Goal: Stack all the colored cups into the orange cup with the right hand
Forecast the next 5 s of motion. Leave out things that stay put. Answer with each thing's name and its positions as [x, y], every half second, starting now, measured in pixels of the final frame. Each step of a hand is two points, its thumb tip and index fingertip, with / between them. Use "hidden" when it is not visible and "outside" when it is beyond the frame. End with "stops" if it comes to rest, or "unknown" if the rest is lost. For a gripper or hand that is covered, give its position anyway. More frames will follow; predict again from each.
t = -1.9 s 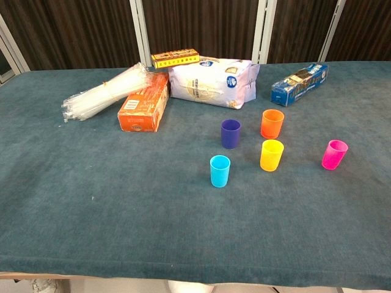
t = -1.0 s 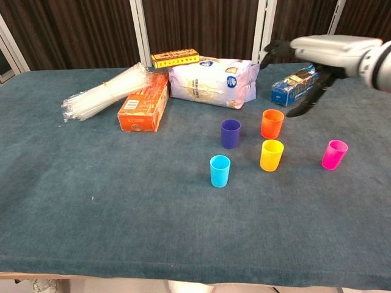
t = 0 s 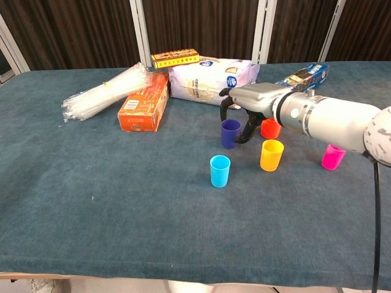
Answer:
dark blue cup: [230, 134] [238, 122] [273, 86] [274, 105] [272, 123] stops
yellow cup: [271, 155] [271, 155] [271, 155] [271, 155] [271, 155] [271, 155] [271, 155] [270, 146] [272, 91] [279, 100] [272, 122]
five-fingered robot hand: [235, 140]/[223, 121] [240, 128]/[231, 110] [274, 92]/[267, 72] [277, 109]/[266, 87] [280, 122]/[259, 86] [289, 149]/[261, 120] [281, 157]/[262, 140] [276, 149]/[263, 133] [277, 94]/[270, 76] [283, 102]/[277, 85] [285, 114]/[268, 81]

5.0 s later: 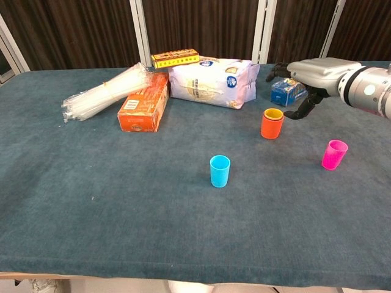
light blue cup: [220, 171] [220, 171] [220, 171] [219, 170] [227, 149] [261, 91] [272, 101] [276, 110] [272, 121] stops
five-fingered robot hand: [285, 114]/[268, 81] [269, 152]/[232, 106] [238, 176]/[212, 151] [228, 175]/[212, 154] [231, 154]/[221, 135] [263, 95]/[258, 76] [274, 106]/[269, 89] [282, 112]/[271, 93] [309, 127]/[277, 79] [331, 146]/[304, 114] [343, 158]/[322, 138]

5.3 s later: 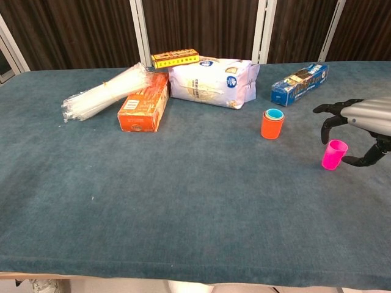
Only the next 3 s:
pink cup: [334, 154] [335, 155] [333, 148] [295, 96] [275, 104] [272, 121] [272, 121]
five-fingered robot hand: [343, 159]/[324, 143] [338, 159]/[326, 148] [335, 153]/[326, 141] [297, 99]/[290, 87] [276, 104]/[269, 89] [279, 113]/[266, 82] outside

